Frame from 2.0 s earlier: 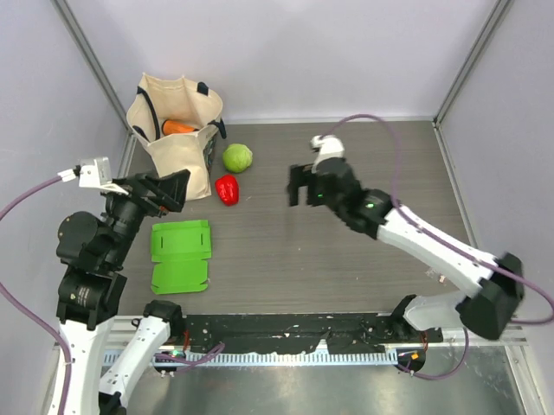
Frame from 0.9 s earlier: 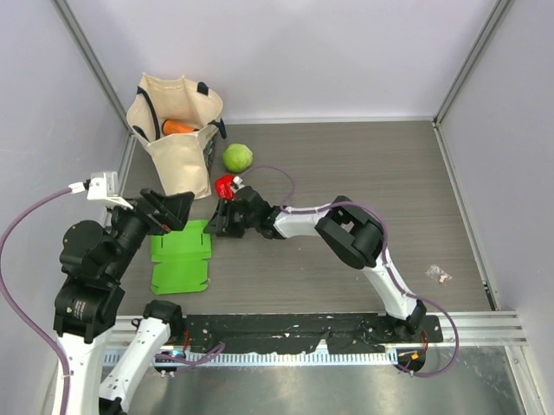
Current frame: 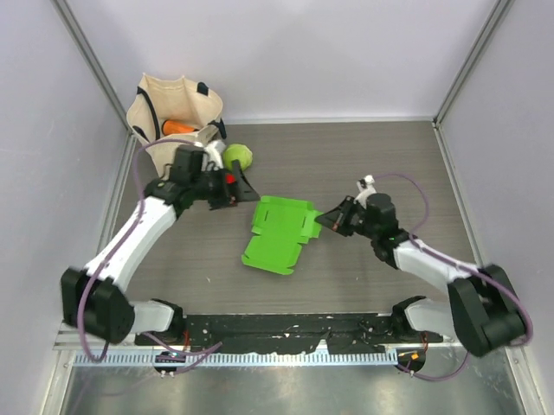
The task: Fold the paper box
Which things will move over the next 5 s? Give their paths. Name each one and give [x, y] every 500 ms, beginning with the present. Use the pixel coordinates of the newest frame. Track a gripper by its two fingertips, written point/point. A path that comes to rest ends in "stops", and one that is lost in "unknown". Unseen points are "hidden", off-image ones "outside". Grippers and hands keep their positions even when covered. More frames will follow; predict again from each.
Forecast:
green paper box: [280, 233] [299, 241] [296, 239] [292, 239] [294, 243] [297, 250] [293, 250] [282, 253] [275, 255] [271, 254] [266, 251]
robot's left gripper: [238, 203]/[259, 197] [264, 213]/[281, 211] [271, 217]/[277, 216] [269, 214]/[270, 214] [277, 218]/[277, 218] [279, 220]/[279, 220] [260, 206]/[273, 208] [264, 199]/[275, 201] [269, 204]/[279, 206] [263, 200]/[275, 202] [268, 200]/[277, 202]
robot's right gripper: [316, 220]/[317, 220] [336, 227]/[336, 227] [334, 223]/[334, 223] [333, 208]/[345, 212] [299, 214]/[305, 208] [297, 223]/[298, 219] [297, 220]/[297, 220] [287, 224]/[287, 224] [281, 225]/[282, 225] [278, 225]/[278, 225] [277, 221]/[277, 221]

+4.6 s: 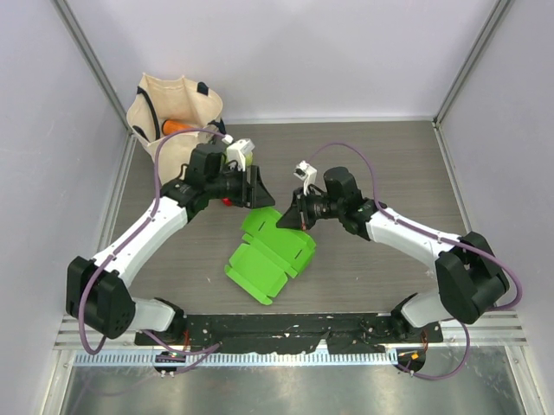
green paper box: [270, 254] [265, 250] [262, 246] [265, 246] [269, 246] [273, 255] [276, 264] [279, 271] [281, 271] [283, 272] [284, 267]
robot's left gripper: [264, 199]/[275, 202] [269, 200]/[278, 203] [273, 202]/[281, 203] [253, 203]/[263, 204] [234, 221]/[235, 221] [250, 225]/[250, 225] [255, 235]/[256, 235] [253, 233]/[262, 233] [267, 232]/[274, 233] stops
robot's right gripper: [278, 225]/[278, 224] [277, 220]/[277, 220] [274, 213]/[274, 213] [279, 216]/[279, 215] [283, 217]/[283, 217] [283, 217]/[283, 217] [283, 224]/[284, 224] [286, 240]/[287, 240] [284, 241]/[285, 240] stops

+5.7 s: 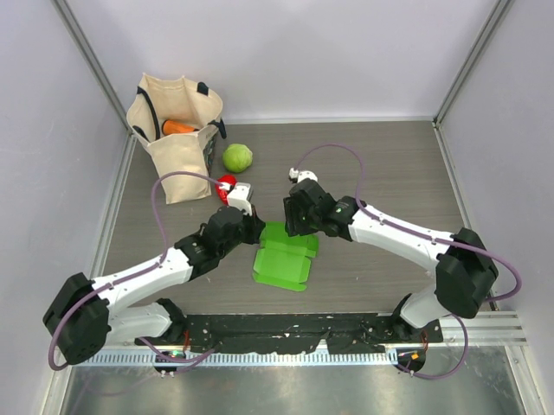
robot's left gripper: [263, 223]/[263, 223] [259, 227]/[259, 227] [257, 228]/[257, 228] [256, 229]/[256, 229] [256, 228]/[256, 228] [256, 229]/[256, 229] [255, 230]/[256, 230] [248, 231]/[263, 233] [246, 233]/[256, 233] [242, 233]/[250, 233] [230, 241]/[235, 240]
robot's right gripper: [288, 228]/[301, 225] [296, 212]/[315, 218] [286, 224]/[299, 236] [275, 218]/[278, 232] [270, 221]/[272, 233] [270, 225]/[271, 234] [270, 227]/[270, 230] [270, 229]/[270, 230] stops

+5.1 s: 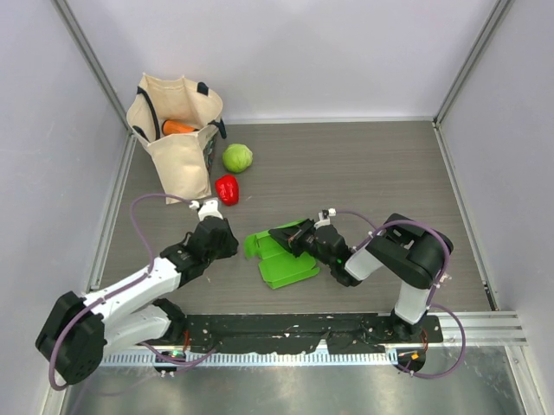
robot's left gripper: [233, 242]/[237, 241] [254, 241]/[256, 241] [249, 252]/[256, 252] [248, 250]/[256, 251] [251, 248]/[260, 250] [253, 245]/[261, 247] [253, 243]/[263, 245] [251, 241]/[260, 243] [249, 239]/[259, 240] [254, 234]/[254, 234] [255, 232]/[256, 233]

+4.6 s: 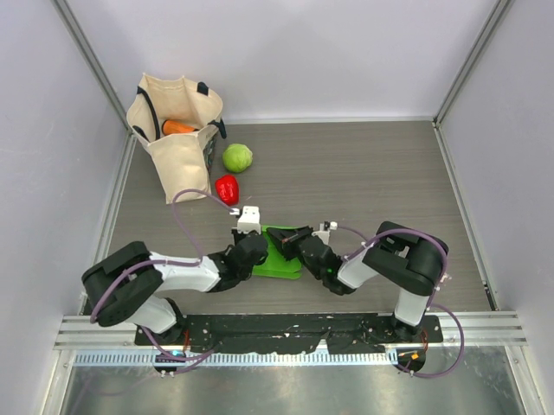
robot's right gripper: [267, 231]/[267, 232] [268, 234]/[268, 234] [268, 233]/[268, 234] [277, 246]/[290, 254] [301, 224]/[319, 227] [285, 233]/[300, 234] [283, 229]/[292, 232] [286, 230]/[286, 230] [289, 243]/[297, 244] [300, 244]/[300, 244] [305, 246]/[305, 246]

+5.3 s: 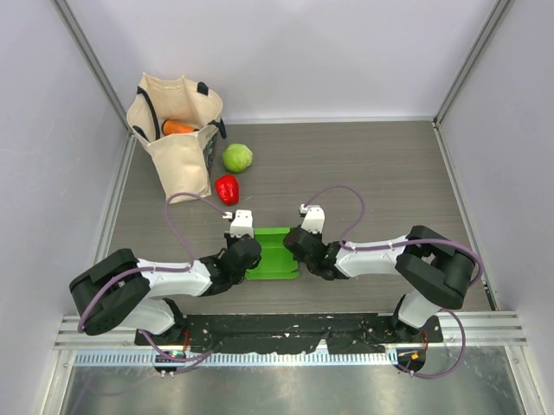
robot's right gripper: [299, 245]/[299, 245] [290, 243]/[290, 243] [287, 245]/[288, 245] [302, 246]/[316, 242] [297, 242]/[306, 238] [291, 242]/[293, 241] [278, 244]/[282, 244] [288, 245]/[300, 240] [309, 239]/[319, 234] [284, 249]/[289, 243] [283, 237]/[288, 232]

